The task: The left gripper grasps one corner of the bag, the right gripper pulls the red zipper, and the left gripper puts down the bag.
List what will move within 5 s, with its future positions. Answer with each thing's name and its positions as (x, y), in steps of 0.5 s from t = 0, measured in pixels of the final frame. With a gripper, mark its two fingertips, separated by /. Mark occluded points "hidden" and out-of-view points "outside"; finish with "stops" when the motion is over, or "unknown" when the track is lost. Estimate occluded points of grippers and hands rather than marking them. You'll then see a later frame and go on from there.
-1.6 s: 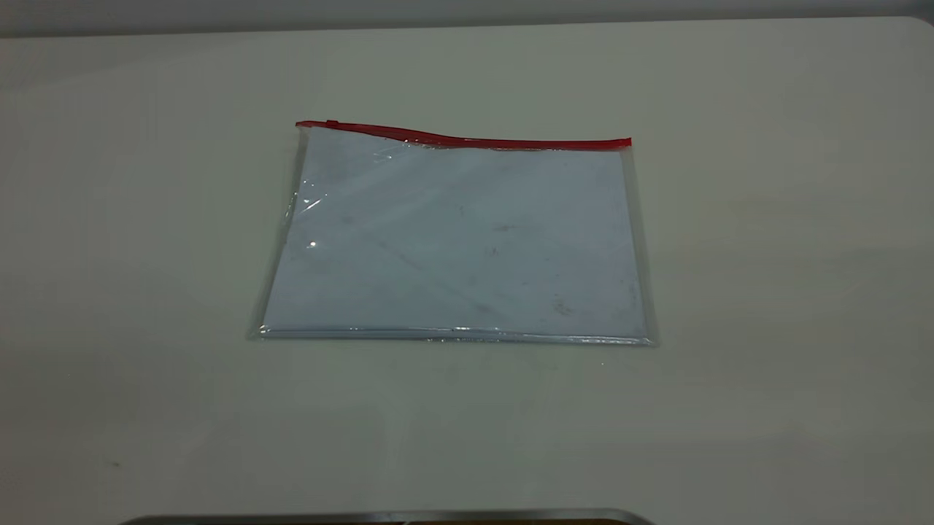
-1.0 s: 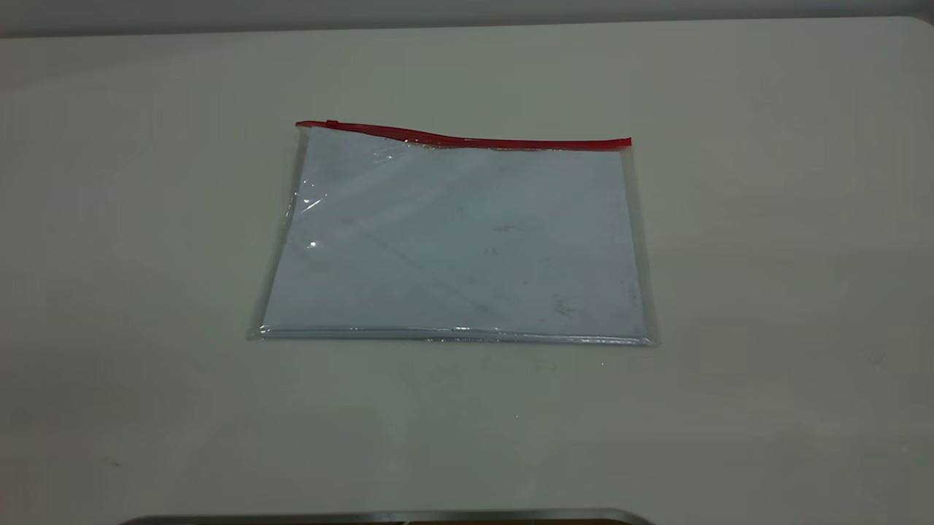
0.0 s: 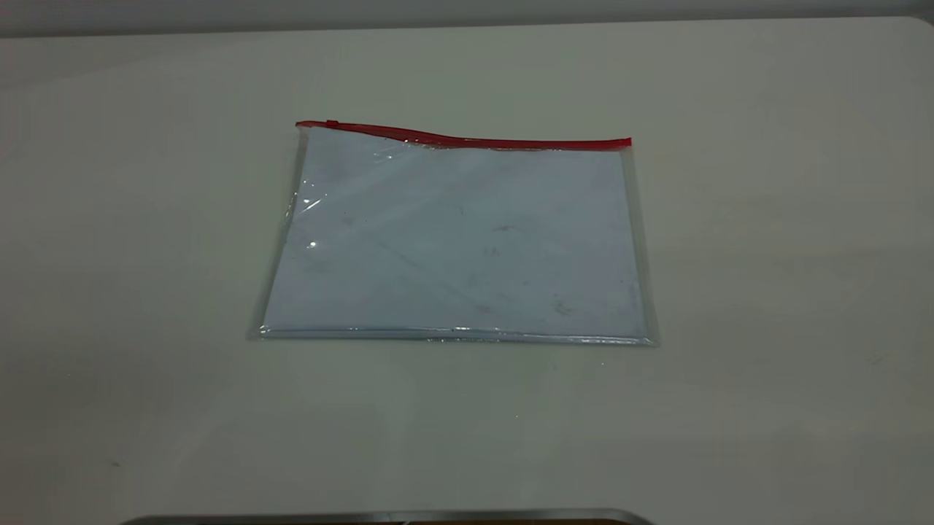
clear plastic bag with red zipper: (458, 238) (458, 238) (458, 238) (458, 238) (458, 238) (458, 238) (454, 231) (455, 209) (467, 211) stops
robot's left gripper: outside outside outside (93, 62)/(145, 53) (241, 134)/(276, 125) (317, 162)/(347, 154) (346, 148)/(348, 148) (367, 104)/(367, 107) (386, 100)/(386, 103) stops
robot's right gripper: outside outside outside outside (572, 12)/(609, 16) (572, 17)/(609, 22) (553, 4)/(588, 5) outside (384, 43)/(412, 42) (390, 55)/(415, 53) (379, 62)/(402, 58)

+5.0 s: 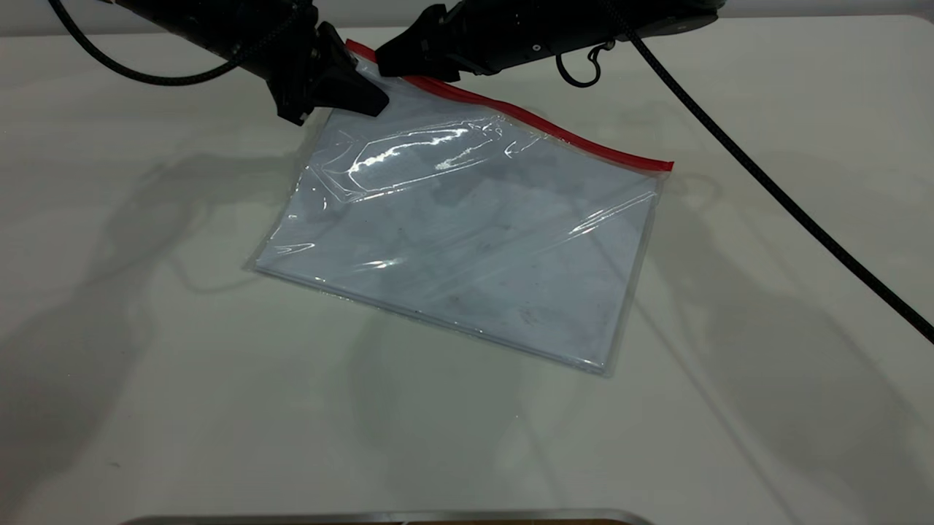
clear plastic bag with red zipper: (466, 211) (454, 200) (442, 188) (407, 157) (378, 116) (370, 110) (363, 143) (358, 176) stops
robot's left gripper: (386, 100)/(386, 103) (385, 99)/(386, 102) (374, 60)/(375, 63) (369, 2)/(370, 5) outside outside (338, 10)/(339, 13) (340, 22)/(339, 25) (333, 30)/(333, 33) stops
robot's right gripper: (379, 62)/(402, 58) (386, 60)/(388, 59) (399, 44)/(401, 44) (450, 51)/(452, 51) (535, 136)/(536, 134) (594, 155)/(594, 154) (508, 42)/(518, 40) (452, 65)/(472, 49) (489, 84)/(503, 73) (453, 113)/(470, 100) (450, 107)/(452, 104)

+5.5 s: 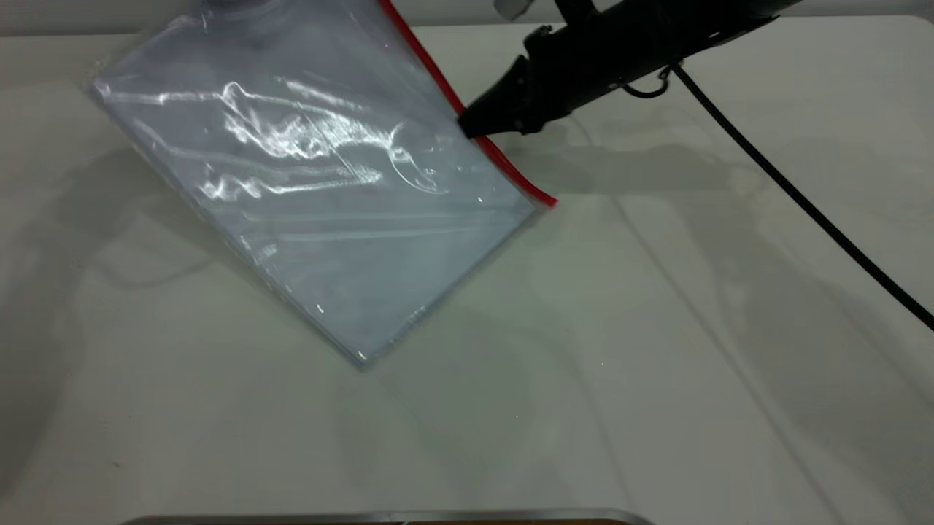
clear plastic bag with red zipper: (321, 153) (333, 136) (374, 166) (437, 263) (444, 280) stops
robot's left gripper: outside outside (367, 6)/(368, 8) (355, 47)/(368, 30) outside outside outside outside outside stops
robot's right gripper: (467, 128)/(467, 126) (552, 151)/(553, 150) (554, 42)/(566, 34) outside outside outside outside outside outside outside outside

